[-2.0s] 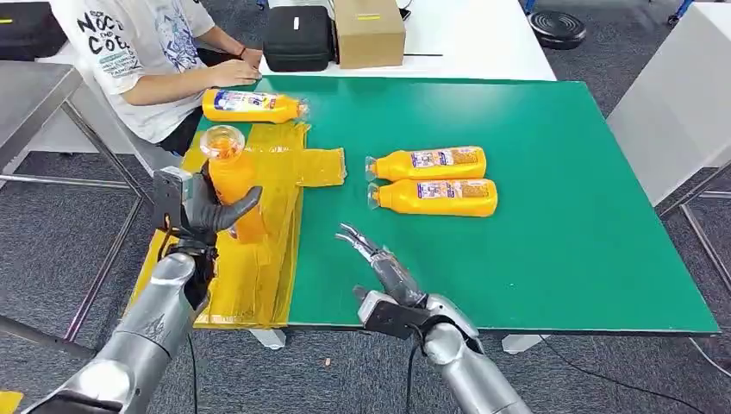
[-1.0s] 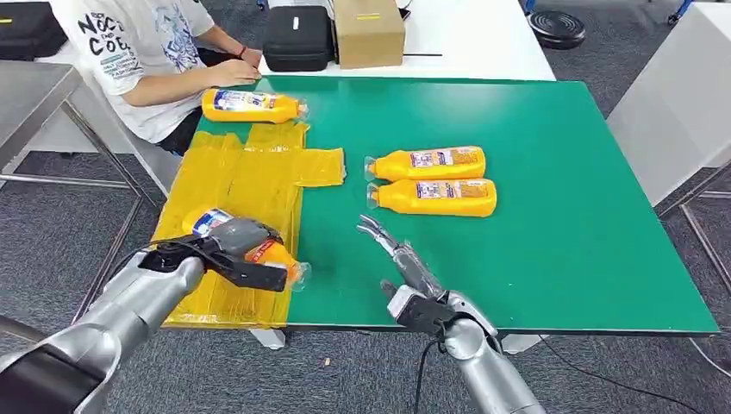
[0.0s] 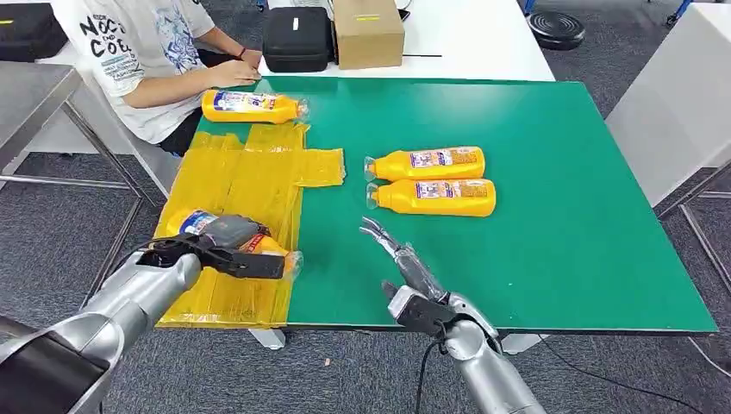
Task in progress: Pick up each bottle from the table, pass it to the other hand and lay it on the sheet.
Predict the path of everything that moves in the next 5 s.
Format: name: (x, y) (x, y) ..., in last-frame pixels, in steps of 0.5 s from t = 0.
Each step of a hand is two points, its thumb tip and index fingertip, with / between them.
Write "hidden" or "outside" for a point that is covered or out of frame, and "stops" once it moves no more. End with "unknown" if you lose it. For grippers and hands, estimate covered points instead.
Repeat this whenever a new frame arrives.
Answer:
orange detergent bottle: (232, 242) (232, 243) (232, 245) (237, 212) (243, 171) (249, 129) (245, 120) stops
orange detergent bottle: (433, 197) (433, 197) (433, 197) (433, 197) (433, 197) (433, 197) (444, 238) (445, 252) (445, 267) (444, 276) (442, 278)
orange detergent bottle: (426, 164) (426, 164) (426, 164) (426, 164) (426, 164) (426, 164) (440, 204) (445, 220) (447, 229) (442, 234) (436, 233)
left robot hand: (246, 264)/(267, 231) (251, 265)/(278, 224) (252, 266)/(281, 228) (250, 261)/(282, 227) (248, 255)/(282, 223) (247, 248)/(283, 218) (293, 228)/(300, 163) (307, 236)/(299, 165) (309, 244)/(292, 175) (307, 253)/(288, 186) (291, 261)/(259, 201)
right robot hand: (384, 284)/(360, 228) (384, 282)/(361, 226) (387, 278)/(364, 222) (390, 276)/(368, 221) (393, 276)/(372, 222) (396, 276)/(376, 223) (393, 265)/(400, 209) (400, 266)/(412, 206) (407, 270)/(417, 207) (408, 270)/(413, 206) (426, 284)/(429, 214)
human hand on the left: (248, 66)/(260, 75) (248, 66)/(260, 75) (248, 66)/(261, 76) (245, 78)/(258, 93) (241, 93)/(253, 113) (238, 108)/(249, 133) (364, 206)/(373, 232) (383, 229)/(394, 252) (380, 247)/(389, 265) (372, 252)/(382, 281) (373, 257)/(378, 281)
human hand on the right: (251, 64)/(262, 66) (251, 64)/(262, 66) (251, 64)/(262, 66) (292, 90)/(310, 91) (342, 123)/(371, 121) (393, 156)/(432, 151) (400, 203)/(436, 198) (406, 217)/(439, 213) (408, 223)/(439, 220) (388, 215)/(419, 212) (374, 222)/(404, 226)

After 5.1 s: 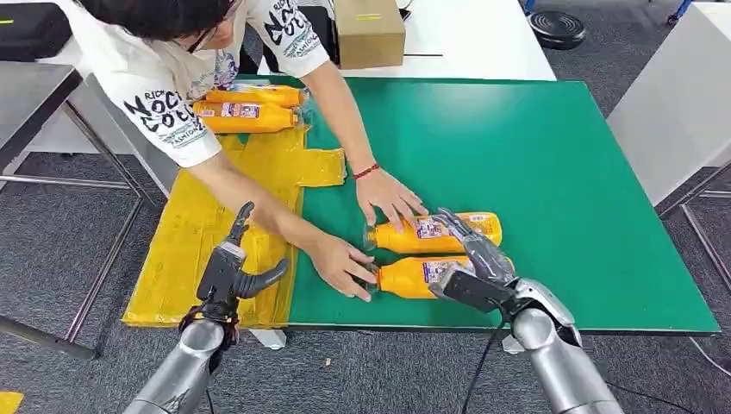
orange detergent bottle: (435, 232) (432, 229) (432, 229) (432, 229) (429, 229) (425, 229) stops
left robot hand: (287, 262)/(252, 204) (287, 268)/(251, 213) (287, 268)/(250, 214) (288, 267)/(250, 213) (293, 269)/(255, 213) (299, 273)/(262, 215) (301, 276)/(266, 214) (296, 286)/(262, 220) (296, 287)/(265, 221) stops
right robot hand: (431, 287)/(433, 216) (453, 305)/(451, 233) (475, 312)/(472, 239) (485, 301)/(483, 231) (471, 287)/(470, 221) (445, 278)/(444, 215) (439, 279)/(436, 216) (453, 304)/(444, 246) (460, 321)/(456, 258) (471, 328)/(466, 266) (473, 325)/(470, 263)
human hand on the left: (373, 258)/(377, 280) (247, 123)/(268, 143) (242, 107)/(258, 126) (238, 105)/(241, 123) (237, 107)/(235, 127) (237, 105)/(240, 128) (229, 53)/(232, 72) (240, 59)/(246, 71) (232, 55)/(235, 72) (256, 40)/(262, 53) (256, 41)/(262, 53)
human hand on the right: (371, 224)/(401, 230) (346, 190)/(376, 201) (258, 112)/(276, 122) (219, 74)/(234, 82) (227, 61)/(240, 68) (243, 49)/(254, 53) (249, 48)/(260, 52) (251, 51)/(262, 55) (251, 50)/(262, 54) stops

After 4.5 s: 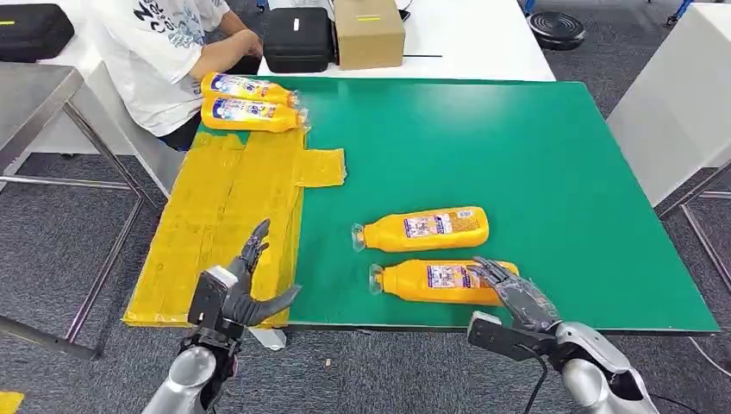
orange detergent bottle: (445, 281) (447, 281) (448, 281) (449, 282) (450, 283) (450, 282) (448, 279) (444, 269) (442, 262) (441, 265) (409, 263)
orange detergent bottle: (423, 229) (423, 228) (423, 228) (423, 228) (423, 228) (422, 227) (422, 227) (418, 218) stops
right robot hand: (471, 328)/(466, 266) (473, 325)/(470, 263) (475, 321)/(473, 260) (476, 316)/(476, 255) (476, 306)/(475, 243) (474, 299)/(471, 235) (470, 299)/(463, 235) (461, 292)/(452, 230) (456, 286)/(442, 233) (454, 286)/(437, 240) (425, 289)/(410, 239)

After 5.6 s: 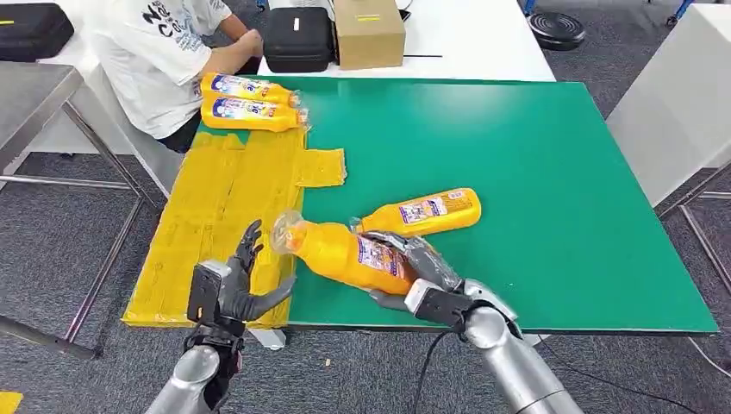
orange detergent bottle: (348, 255) (348, 241) (343, 238) (319, 246) (298, 253) (295, 260) (292, 267) (290, 272) (290, 273) (287, 270) (280, 268)
left robot hand: (295, 276)/(259, 221) (287, 278)/(266, 219) (285, 283)/(272, 220) (299, 286)/(279, 227) (313, 285)/(288, 229) (309, 281)/(286, 222) (304, 276)/(284, 215) (302, 274)/(286, 212) (301, 274)/(292, 220) (298, 271)/(292, 238) (290, 265)/(287, 232)
right robot hand: (370, 293)/(361, 233) (365, 281)/(365, 222) (359, 279)/(362, 221) (337, 290)/(340, 231) (319, 299)/(322, 238) (316, 304)/(318, 245) (313, 310)/(314, 251) (311, 314)/(312, 256) (311, 315)/(312, 257) (307, 313)/(306, 255) (307, 329)/(308, 250)
human hand on the left: (256, 33)/(262, 48) (242, 7)/(249, 20) (235, 1)/(242, 11) (231, 0)/(238, 5) (230, 0)/(237, 5) (232, 1)/(239, 7) (233, 1)/(240, 10) (234, 1)/(241, 11) outside outside outside

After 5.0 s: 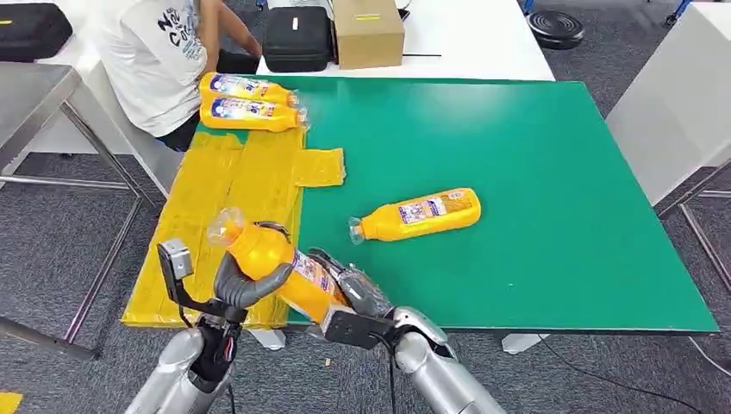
orange detergent bottle: (280, 268) (260, 250) (215, 227) (201, 219) (206, 232) (207, 237) (210, 242) (209, 245) stops
left robot hand: (290, 265)/(287, 232) (276, 248)/(267, 216) (243, 233)/(226, 197) (223, 244)/(243, 198) (228, 255)/(250, 219) (232, 260)/(255, 226) (235, 264)/(258, 230) (234, 269)/(258, 235) (231, 272)/(255, 243) (232, 273)/(258, 245) (239, 272)/(270, 241)
right robot hand: (307, 329)/(308, 250) (318, 312)/(318, 245) (353, 301)/(345, 243) (376, 309)/(383, 238) (380, 314)/(395, 239) stops
human hand on the left: outside (247, 18)/(256, 30) (255, 33)/(262, 46) (252, 31)/(260, 48) outside outside outside (225, 0)/(234, 10) (223, 1)/(232, 11) (223, 2)/(232, 12) (224, 9)/(234, 16)

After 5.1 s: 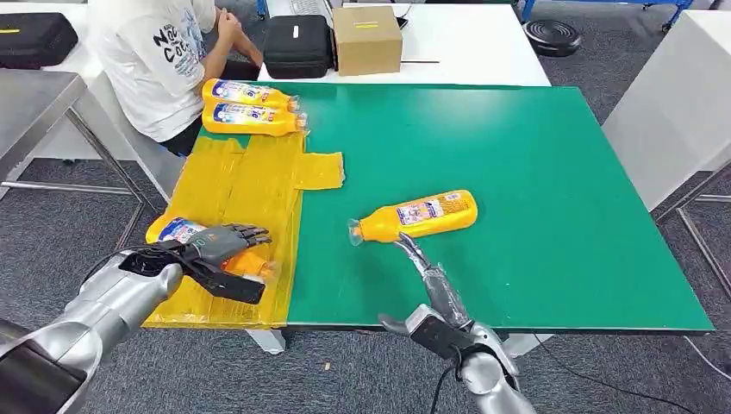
orange detergent bottle: (210, 249) (203, 252) (197, 254) (194, 255) (193, 255) (193, 255) (195, 253) (218, 210) (231, 176) (239, 148) (242, 136)
left robot hand: (240, 272)/(272, 240) (223, 270)/(250, 242) (216, 267)/(244, 239) (241, 260)/(268, 216) (279, 256)/(285, 191) (289, 261)/(276, 192) (294, 260)/(279, 190) (297, 261)/(284, 192) (299, 263)/(285, 195) (299, 266)/(286, 199) (300, 268)/(289, 200)
right robot hand: (379, 318)/(395, 240) (380, 317)/(397, 239) (382, 315)/(399, 239) (390, 312)/(408, 238) (410, 285)/(429, 215) (436, 242)/(443, 177) (451, 228)/(441, 169) (446, 240)/(432, 185) (440, 241)/(424, 185) (433, 239)/(416, 182) (433, 244)/(418, 188)
human hand on the left: (224, 10)/(234, 17) outside outside outside (164, 83)/(162, 94) (166, 182)/(150, 201) (171, 204)/(153, 225) (186, 171)/(178, 188) (190, 125)/(189, 140) (190, 77)/(196, 91) (194, 27)/(207, 39)

